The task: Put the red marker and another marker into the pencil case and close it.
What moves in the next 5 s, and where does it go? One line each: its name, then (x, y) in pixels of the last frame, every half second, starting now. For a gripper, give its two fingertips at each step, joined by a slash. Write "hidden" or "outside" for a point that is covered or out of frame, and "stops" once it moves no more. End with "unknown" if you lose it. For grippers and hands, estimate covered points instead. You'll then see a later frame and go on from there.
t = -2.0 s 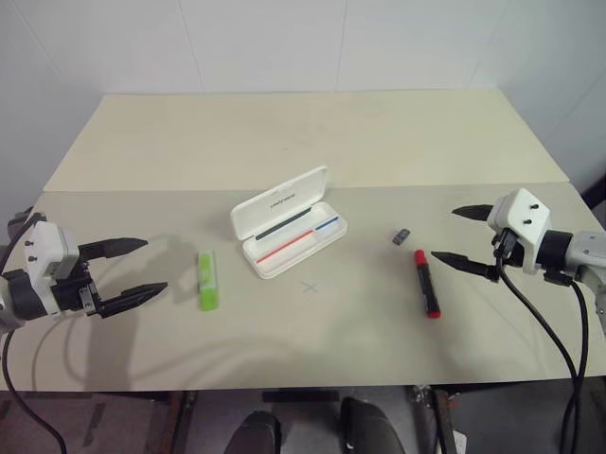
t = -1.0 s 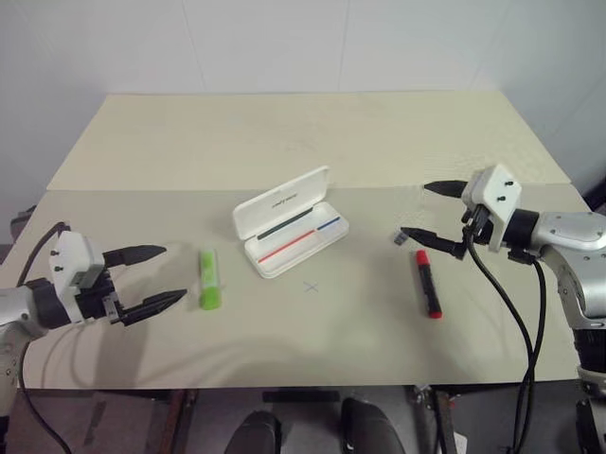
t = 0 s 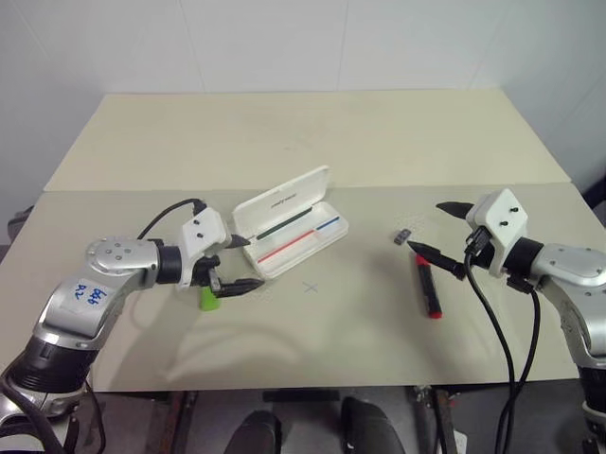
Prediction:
white pencil case: (289, 223) (289, 223) (289, 223) (291, 223) (295, 223) (301, 222) (297, 226) (302, 242) (304, 254) (314, 266) (319, 272)
left gripper: (251, 243)/(265, 282) (267, 253)/(278, 291) (276, 256)/(286, 294) (281, 262)/(288, 290) (281, 267)/(286, 280) (278, 267)/(280, 273) (265, 271)/(267, 277) (262, 286)/(263, 291) (261, 293)/(261, 299) (269, 304)/(269, 309) (272, 307)/(272, 313)
right gripper: (436, 205)/(407, 242) (441, 211)/(410, 246) (444, 213)/(412, 247) (447, 215)/(414, 249) (448, 217)/(415, 250) (448, 217)/(415, 251) (448, 218)/(415, 251) (426, 248)/(406, 292) (411, 293)/(401, 346) (413, 293)/(401, 346) (414, 290)/(401, 341)

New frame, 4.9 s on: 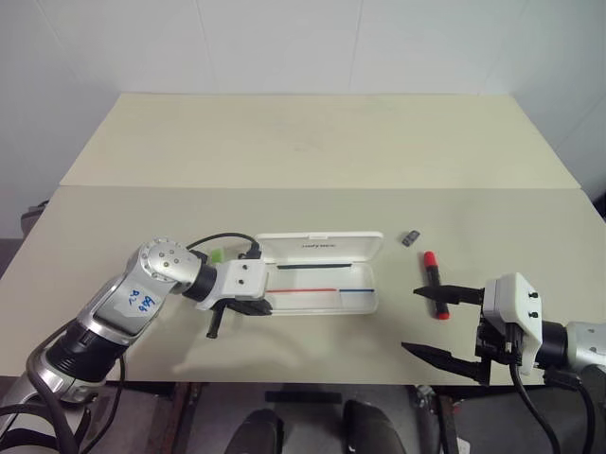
left gripper: (272, 307)/(272, 313) (275, 305)/(275, 311) (277, 302)/(277, 307) (283, 301)/(279, 320) (288, 300)/(280, 332) (294, 295)/(285, 338) (304, 287)/(294, 334) (318, 279)/(310, 333) (307, 240)/(308, 295) (298, 218)/(304, 274) (320, 237)/(323, 294)
right gripper: (413, 291)/(401, 343) (418, 285)/(401, 331) (417, 275)/(397, 320) (417, 273)/(397, 318) (418, 272)/(397, 315) (419, 268)/(398, 311) (419, 262)/(397, 303) (419, 257)/(399, 297) (431, 240)/(408, 279) (447, 234)/(418, 263) (453, 250)/(420, 266)

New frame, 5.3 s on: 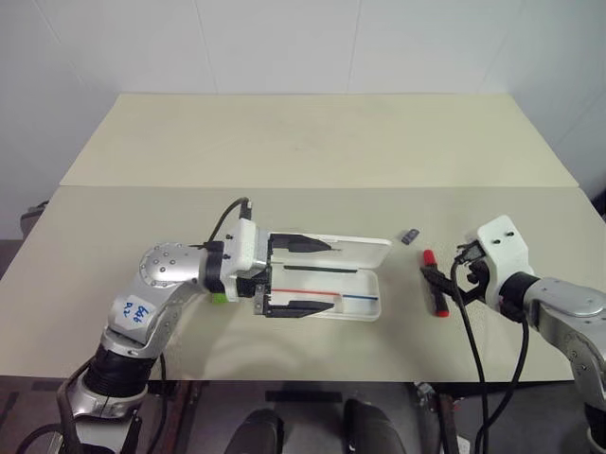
red and black marker: (436, 284) (436, 284) (436, 284) (429, 283) (427, 273) (429, 237) (409, 211) (378, 239) (355, 278) (338, 287) (331, 281)
left gripper: (332, 248)/(334, 305) (348, 254)/(351, 310) (362, 261)/(366, 315) (365, 262)/(369, 316) (364, 260)/(369, 313) (355, 250)/(362, 302) (340, 239)/(348, 289) (327, 241)/(336, 289) (318, 246)/(328, 295) (310, 250)/(321, 299) (307, 250)/(319, 299)
right gripper: (456, 260)/(420, 268) (454, 274)/(416, 278) (451, 287)/(413, 289) (439, 286)/(413, 290) (435, 275)/(421, 279) (438, 238)/(423, 245) (415, 208)/(401, 219) (383, 233)/(376, 248) (363, 272)/(361, 288) (347, 280)/(346, 296) (339, 274)/(338, 289)

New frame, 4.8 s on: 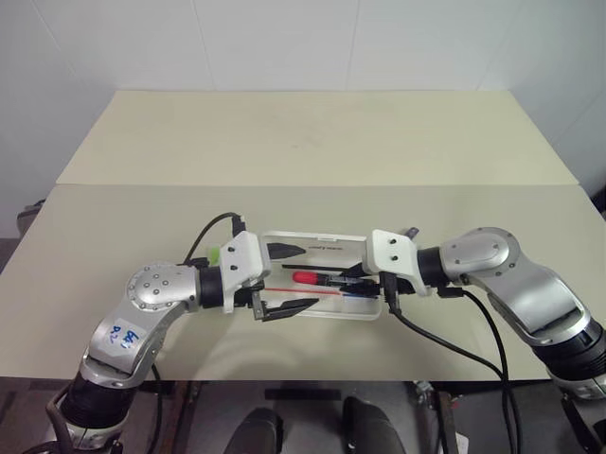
left gripper: (307, 251)/(319, 300) (307, 250)/(319, 299) (307, 248)/(319, 298) (308, 247)/(320, 295) (309, 245)/(321, 294) (307, 243)/(320, 291) (300, 236)/(314, 283) (263, 230)/(284, 267) (206, 228)/(240, 244) (169, 245)/(214, 249) (169, 270)/(216, 274)
right gripper: (340, 274)/(339, 289) (338, 274)/(337, 289) (335, 274)/(335, 289) (331, 269)/(332, 298) (334, 263)/(337, 311) (354, 261)/(355, 310) (379, 251)/(372, 300) (382, 231)/(373, 281) (368, 205)/(360, 259) (344, 193)/(339, 252) (324, 210)/(328, 271)

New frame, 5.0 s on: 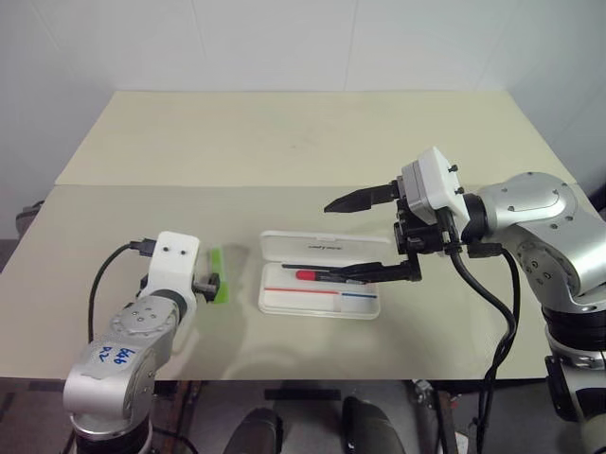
white pencil case: (322, 275) (321, 274) (319, 274) (312, 272) stops
red and black marker: (331, 278) (331, 277) (330, 276) (322, 274) stops
green highlighter: (218, 274) (216, 274) (215, 274) (205, 271) (194, 225) (245, 205) (281, 236) (289, 277) (289, 295) (290, 290) (293, 291)
left gripper: (169, 270)/(216, 274) (176, 273)/(221, 275) (184, 275)/(226, 276) (191, 272)/(212, 273) (186, 226)/(201, 234) (240, 201)/(249, 221) (273, 230)/(277, 253) (284, 268)/(286, 291) (287, 286)/(288, 307) (287, 280)/(288, 299) (291, 282)/(292, 301)
right gripper: (324, 210)/(328, 271) (323, 208)/(327, 269) (323, 206)/(326, 267) (324, 204)/(327, 265) (326, 209)/(327, 268) (331, 217)/(331, 275) (351, 227)/(343, 282) (355, 225)/(344, 279) (355, 227)/(342, 280) (357, 241)/(345, 293) (364, 261)/(351, 311)

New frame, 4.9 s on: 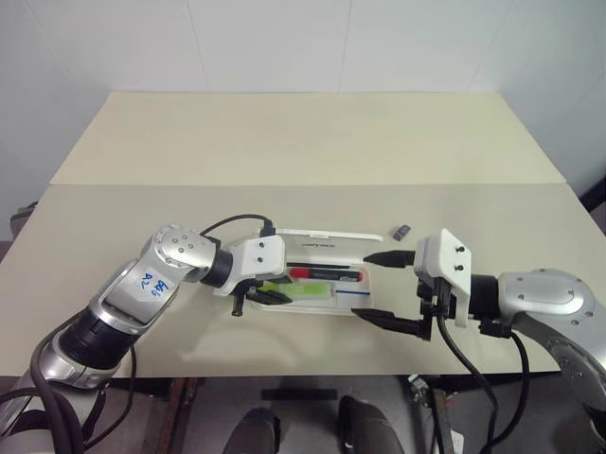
white pencil case: (314, 271) (314, 271) (314, 271) (314, 271) (314, 271) (312, 271) (312, 271) (309, 271) (308, 271) (301, 272) (293, 272)
red and black marker: (325, 274) (325, 274) (325, 274) (325, 274) (325, 274) (323, 274) (323, 274) (320, 274) (318, 274) (312, 274) (305, 274)
green highlighter: (294, 291) (293, 291) (292, 295) (292, 297) (292, 297) (290, 297) (288, 297) (286, 298) (284, 298) (278, 299) (271, 299)
left gripper: (292, 282)/(293, 301) (291, 282)/(291, 301) (294, 281)/(291, 314) (311, 277)/(304, 323) (339, 276)/(328, 328) (339, 192)/(348, 255) (234, 179)/(254, 230) (187, 196)/(208, 244) (214, 195)/(231, 247) (248, 182)/(262, 233) (264, 182)/(276, 233)
right gripper: (363, 259)/(350, 309) (367, 269)/(355, 318) (370, 267)/(357, 314) (372, 264)/(360, 310) (377, 257)/(364, 305) (377, 251)/(365, 298) (390, 241)/(376, 285) (405, 227)/(391, 267) (400, 219)/(394, 258) (389, 212)/(391, 249) (376, 212)/(380, 244)

